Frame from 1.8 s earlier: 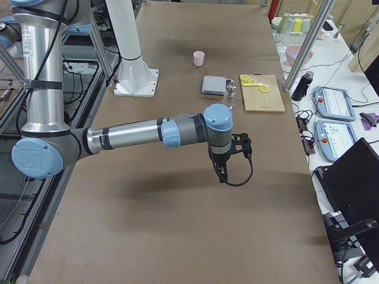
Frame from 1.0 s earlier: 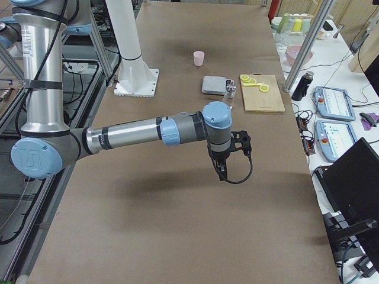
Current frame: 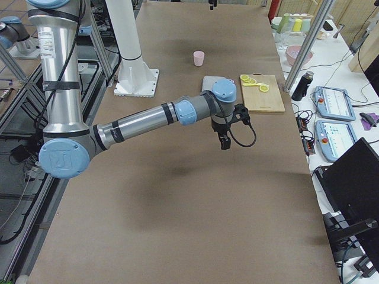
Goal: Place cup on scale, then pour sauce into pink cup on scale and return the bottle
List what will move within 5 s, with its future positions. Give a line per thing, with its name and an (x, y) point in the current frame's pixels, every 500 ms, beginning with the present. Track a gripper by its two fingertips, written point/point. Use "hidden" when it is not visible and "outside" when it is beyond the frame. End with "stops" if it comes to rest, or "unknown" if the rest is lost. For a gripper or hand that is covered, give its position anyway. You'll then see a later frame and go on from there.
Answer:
robot's left gripper: (215, 8)/(212, 11) (212, 17)/(209, 19) (210, 33)/(207, 36) (206, 44)/(202, 48) (208, 47)/(204, 52) (209, 48)/(204, 53) (209, 48)/(204, 53) (206, 49)/(201, 54) (202, 52)/(197, 57) (200, 56)/(197, 58) (200, 56)/(200, 56)
robot's right gripper: (217, 132)/(223, 148) (217, 120)/(225, 135) (217, 112)/(225, 126) (217, 109)/(225, 121) (219, 104)/(228, 116) (218, 103)/(227, 114) stops

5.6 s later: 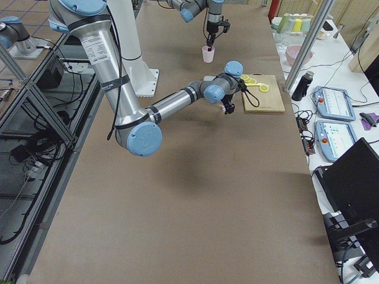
pink plastic cup: (208, 54) (215, 62) (222, 69) (221, 73) (217, 75) (218, 76) (218, 76) (218, 76) (218, 76) (218, 76) hidden
robot's left gripper: (209, 52)/(209, 52) (218, 60)/(218, 60) (224, 67)/(224, 68) (223, 72)/(222, 72) (219, 73)/(218, 73) (218, 73)/(218, 73) (219, 73)/(218, 74) (221, 69)/(217, 74) (220, 60)/(216, 65) (224, 47)/(220, 52) (228, 42)/(224, 47)
robot's right gripper: (217, 102)/(226, 113) (216, 102)/(226, 113) (217, 102)/(226, 113) (217, 102)/(226, 113) (217, 102)/(226, 113) (217, 102)/(226, 113) (217, 102)/(226, 113) (217, 101)/(226, 112) (219, 98)/(229, 109) stops

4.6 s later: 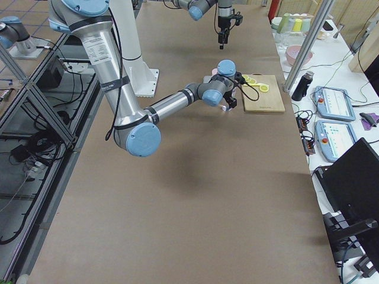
robot's left gripper: (226, 45)/(221, 50) (228, 41)/(225, 47) (229, 40)/(225, 46) (230, 40)/(226, 45) (228, 34)/(223, 40) (227, 29)/(223, 35) (229, 25)/(224, 31) (230, 22)/(226, 29) stops

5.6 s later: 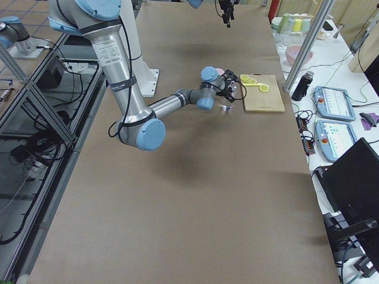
clear glass sauce bottle: (229, 96) (230, 95) (232, 94) (232, 92) (231, 90) (229, 88) (226, 86) (224, 83) (221, 80) (221, 78) (227, 79)
robot's left gripper: (232, 21)/(229, 28) (233, 21)/(229, 28) (233, 21)/(229, 28) (233, 20)/(229, 27) (233, 12)/(230, 19) (235, 1)/(232, 7) outside/(232, 1) outside/(230, 0) outside/(228, 1) stops
robot's right gripper: (226, 95)/(232, 101) (227, 93)/(233, 100) (228, 92)/(234, 98) (230, 90)/(236, 96) (227, 87)/(234, 92) (224, 85)/(230, 89) (221, 83)/(228, 87) (220, 83)/(226, 85) (218, 82)/(224, 83) (217, 79)/(224, 79) (224, 81)/(231, 79)

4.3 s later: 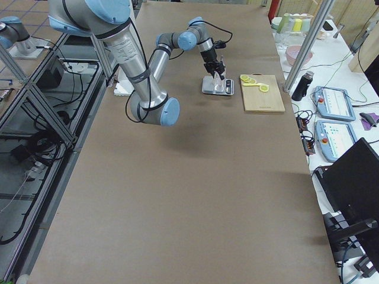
clear glass sauce bottle: (220, 78) (225, 79) (231, 80) (235, 80) (236, 82) (234, 82) (233, 82) stops
robot's right gripper: (216, 80)/(223, 80) (221, 80)/(228, 79) (229, 81)/(236, 78) (233, 83)/(240, 79) (233, 84)/(239, 79) (230, 84)/(236, 79) (230, 85)/(236, 79) (229, 85)/(235, 78) (230, 84)/(235, 76) stops

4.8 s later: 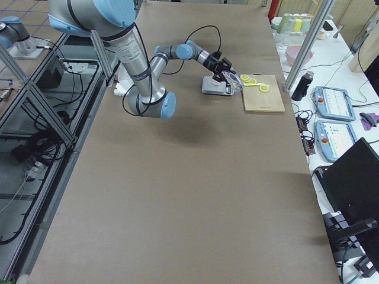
clear glass sauce bottle: (233, 79) (233, 78) (233, 78) (230, 81) (227, 84) (229, 91) (234, 100) (239, 106) (242, 131) (239, 146) (236, 157)
robot's left gripper: (226, 1)/(225, 4) (226, 1)/(225, 4) (225, 1)/(225, 5) (226, 1)/(225, 4) outside/(226, 3) outside/(228, 0) outside outside stops
robot's right gripper: (230, 83)/(236, 75) (230, 82)/(235, 74) (231, 82)/(235, 73) (229, 83)/(234, 75) (223, 83)/(229, 77) (225, 94)/(231, 94) (232, 96)/(238, 99) (237, 104)/(242, 110) (239, 127)/(244, 136) (240, 145)/(244, 156) (234, 153)/(238, 163)

